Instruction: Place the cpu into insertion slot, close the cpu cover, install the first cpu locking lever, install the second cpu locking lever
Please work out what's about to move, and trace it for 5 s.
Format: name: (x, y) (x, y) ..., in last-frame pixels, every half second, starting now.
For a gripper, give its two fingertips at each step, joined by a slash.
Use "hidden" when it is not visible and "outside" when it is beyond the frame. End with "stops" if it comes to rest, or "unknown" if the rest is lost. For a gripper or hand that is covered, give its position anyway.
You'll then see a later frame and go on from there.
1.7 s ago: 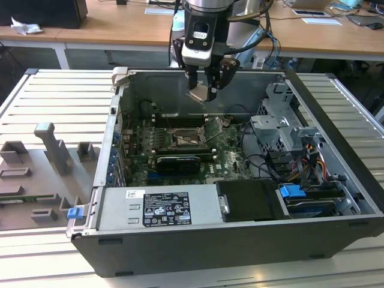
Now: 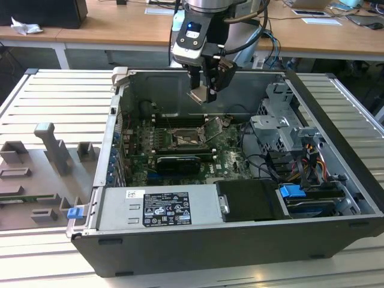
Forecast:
silver cpu chip: (200, 94) (201, 95) (201, 95) (202, 95) (202, 96) (203, 96) (203, 98) (204, 100) (204, 103) (204, 105) (203, 106)
gripper: (210, 103)/(196, 92) (210, 104)/(197, 93) (210, 104)/(197, 93) (209, 105)/(198, 93) (209, 105)/(199, 93) (209, 106)/(200, 94) (208, 108)/(201, 95) (207, 109)/(202, 96) (207, 112)/(202, 99) (206, 116)/(202, 102) (205, 116)/(203, 103)

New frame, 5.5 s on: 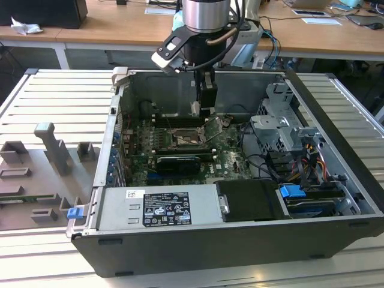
silver cpu chip: (203, 108) (202, 111) (201, 115) (200, 118) (197, 119) (194, 120) (192, 121) (191, 123) (191, 124) stops
gripper: (205, 118)/(202, 105) (204, 121)/(201, 108) (203, 125)/(201, 111) (200, 127)/(198, 114) (197, 128)/(194, 115) (195, 130)/(193, 117) (194, 132)/(192, 118) (193, 134)/(191, 121) (193, 135)/(191, 122) stops

